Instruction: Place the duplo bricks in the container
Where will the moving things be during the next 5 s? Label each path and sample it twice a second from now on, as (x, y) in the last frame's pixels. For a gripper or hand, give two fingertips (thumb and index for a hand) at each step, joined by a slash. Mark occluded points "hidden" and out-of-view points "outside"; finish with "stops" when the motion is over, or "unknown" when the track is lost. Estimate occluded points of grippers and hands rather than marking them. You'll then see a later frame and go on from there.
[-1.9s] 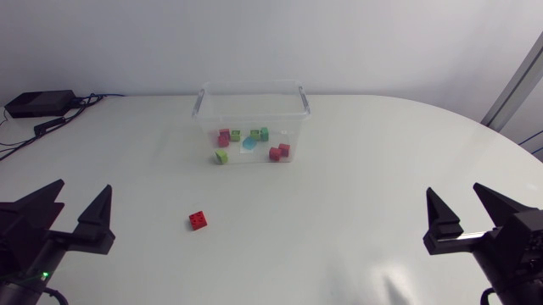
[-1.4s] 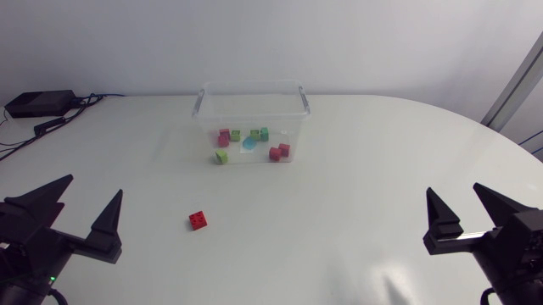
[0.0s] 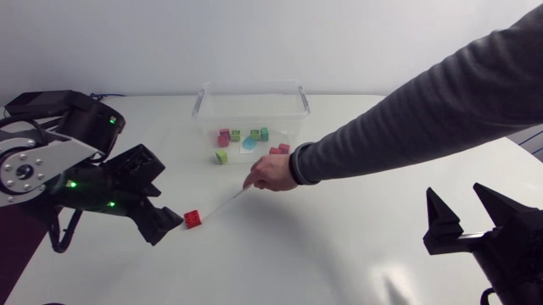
red duplo brick: (193, 219) (183, 240) (177, 260) (176, 269) (176, 269) (176, 269) hidden hidden hidden (174, 200) (174, 200)
transparent ruler: (232, 200) (224, 213) (275, 221) (332, 226) (319, 236) (250, 258) (234, 258) (224, 253) (243, 225) (305, 199) (361, 186)
human hand: (253, 184)/(243, 188) (250, 197)/(242, 203) (302, 200)/(294, 208) (357, 202)/(349, 213) (345, 211)/(336, 221) (283, 231)/(273, 241) (266, 234)/(258, 242) (256, 232)/(249, 239) (273, 208)/(267, 217) (336, 189)/(329, 198) (394, 179)/(385, 186)
robot's left gripper: (160, 198)/(183, 228) (166, 210)/(186, 238) (169, 219)/(187, 247) (171, 225)/(187, 254) (161, 242)/(183, 271) (154, 258)/(179, 284) (162, 264)/(187, 289) (164, 261)/(188, 286) (162, 263)/(187, 288) (161, 266)/(185, 291) (157, 233)/(184, 251)

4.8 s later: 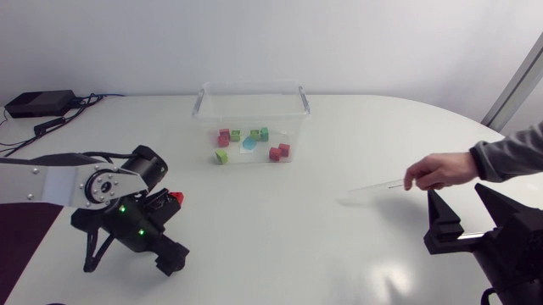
red duplo brick: (174, 200) (174, 200) (174, 200) (165, 204) (156, 208) (157, 208) (158, 208) (189, 188) (221, 169) (252, 150) (253, 157)
transparent ruler: (382, 187) (329, 183) (276, 179) (353, 193) (430, 208) (474, 225) hidden hidden hidden hidden hidden
human hand: (415, 180)/(406, 189) (363, 176)/(353, 183) (311, 172)/(300, 176) (390, 184)/(379, 190) (469, 197)/(459, 204) (502, 213)/(493, 220) outside outside outside outside outside
robot's left gripper: (157, 255)/(183, 276) (155, 207)/(184, 222) (158, 201)/(188, 210) (159, 201)/(188, 209) (152, 201)/(180, 213) (143, 210)/(162, 226) (153, 213)/(160, 218) (159, 190)/(166, 196) (201, 115)/(209, 121) (229, 97)/(249, 111) (210, 119)/(234, 135)

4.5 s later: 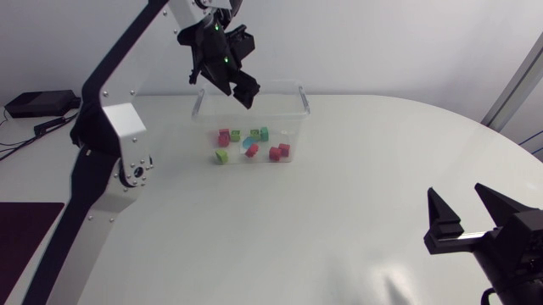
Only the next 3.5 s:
red duplo brick: (252, 150) (253, 157) (254, 162) stops
robot's left gripper: (229, 97)/(249, 111) (210, 119)/(234, 135) (175, 93)/(203, 108) (152, 102)/(181, 118) (99, 121)/(137, 137) (103, 158)/(139, 169) (72, 170)/(118, 180) (69, 182)/(117, 188)

